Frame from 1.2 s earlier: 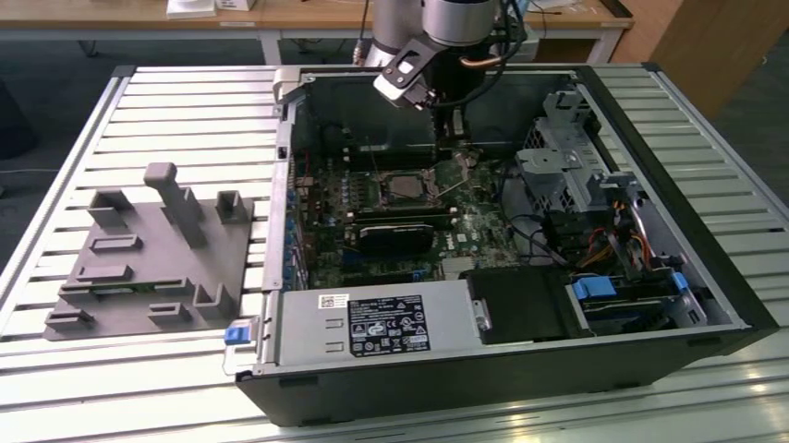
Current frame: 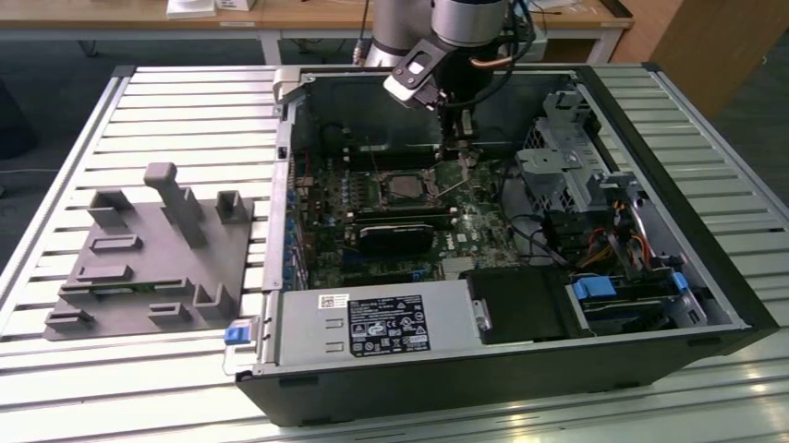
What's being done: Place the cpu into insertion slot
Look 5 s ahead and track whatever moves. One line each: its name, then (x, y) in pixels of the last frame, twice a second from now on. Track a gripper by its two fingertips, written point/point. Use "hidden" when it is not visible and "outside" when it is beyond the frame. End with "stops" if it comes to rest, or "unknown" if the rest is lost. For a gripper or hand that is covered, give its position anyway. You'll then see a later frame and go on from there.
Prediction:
gripper: (448, 166)/(448, 166) (449, 166)/(449, 166) (451, 166)/(451, 165) (453, 166)/(453, 165) (455, 166)/(455, 165) (459, 165)/(459, 165) (464, 165)/(464, 164) (467, 165)/(467, 165) (470, 165)/(469, 164) stops

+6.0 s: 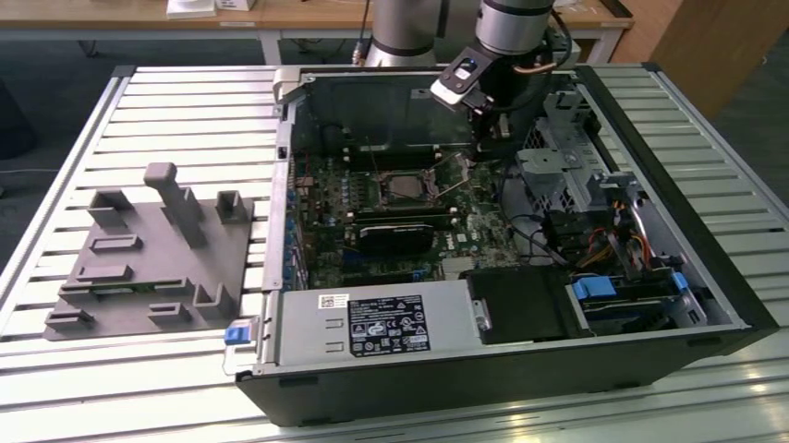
gripper: (476, 166)/(476, 166) (475, 169)/(475, 169) (473, 171)/(473, 171) (469, 171)/(469, 171) (468, 171)/(468, 171) (466, 171)/(466, 171) (465, 171)/(465, 171) (463, 172)/(463, 171) (454, 172)/(454, 172) stops

